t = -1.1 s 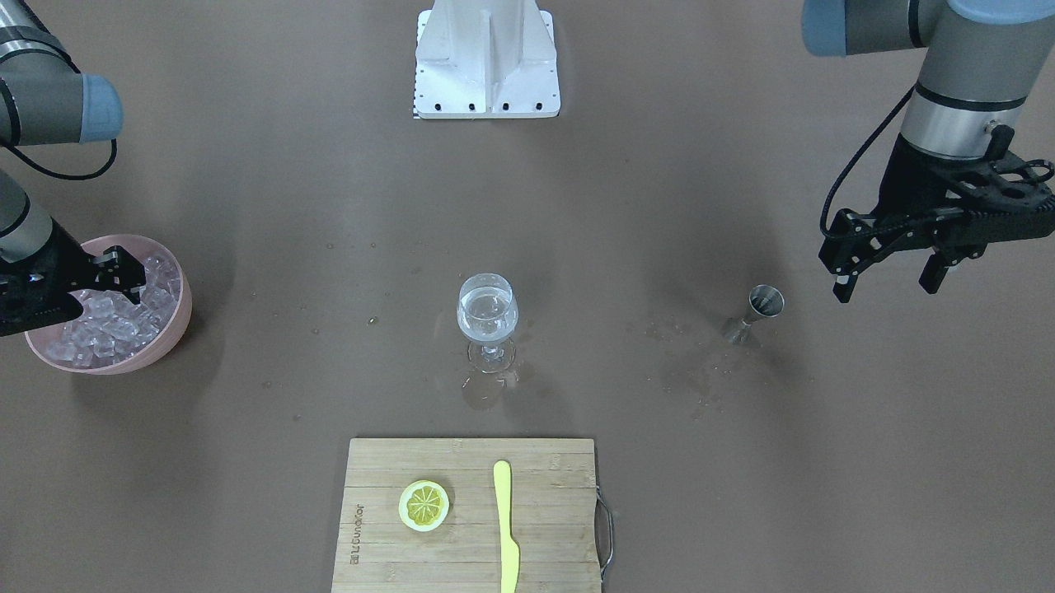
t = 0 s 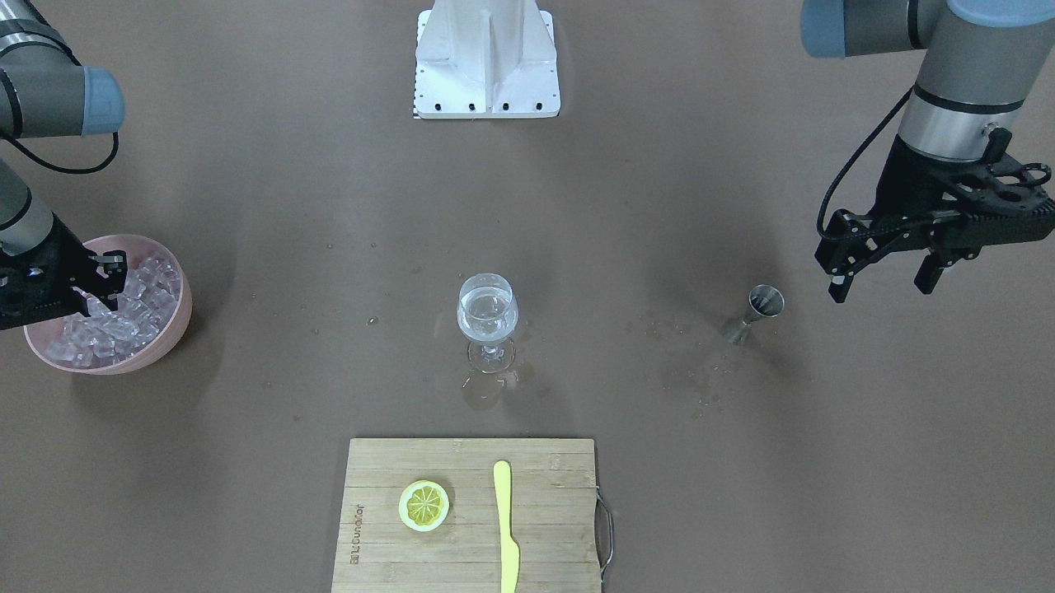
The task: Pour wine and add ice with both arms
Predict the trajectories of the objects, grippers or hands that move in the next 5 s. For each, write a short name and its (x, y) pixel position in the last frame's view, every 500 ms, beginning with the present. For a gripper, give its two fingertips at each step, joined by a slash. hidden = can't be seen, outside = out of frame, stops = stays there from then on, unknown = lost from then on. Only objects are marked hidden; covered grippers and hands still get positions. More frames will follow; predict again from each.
clear ice cube: (101, 306) (149, 287) (199, 271) (275, 278) (386, 287) (464, 292) (479, 289) (485, 295) (487, 304) stops
robot's left gripper: (920, 291)/(840, 299) (925, 291)/(844, 298) (1015, 313)/(921, 312) outside/(996, 326) outside outside outside outside outside outside outside
robot's right gripper: (105, 320)/(83, 324) (127, 303)/(102, 307) (213, 299)/(189, 302) (334, 326)/(313, 329) (437, 337)/(417, 339) (482, 334)/(462, 336) (484, 331)/(465, 334) (501, 322)/(442, 330) (433, 331)/(362, 335) (225, 360)/(148, 364) outside

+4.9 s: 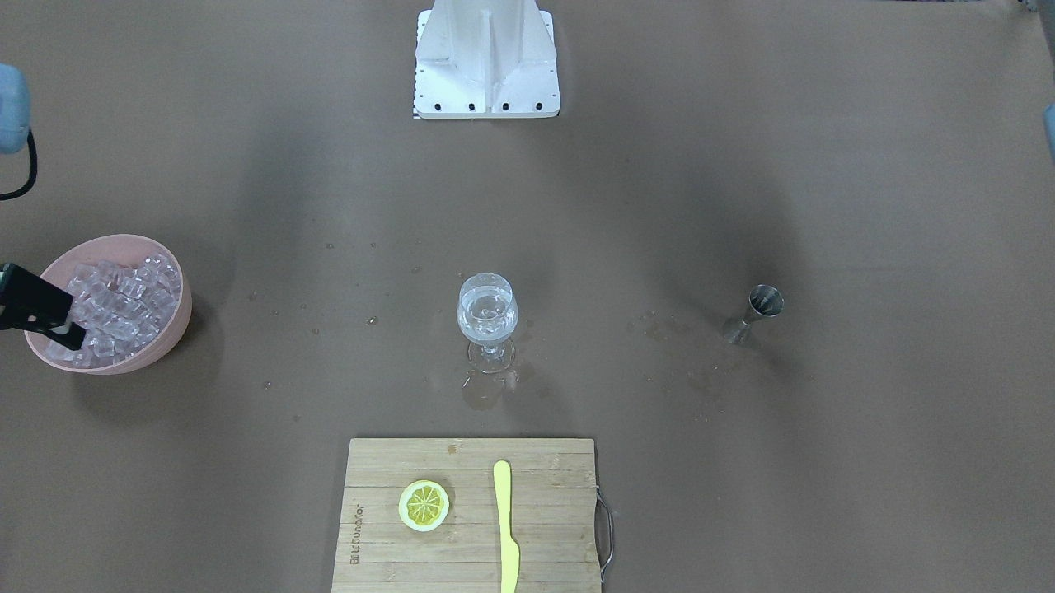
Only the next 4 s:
robot's right gripper: (11, 361)/outside outside outside outside outside outside stops

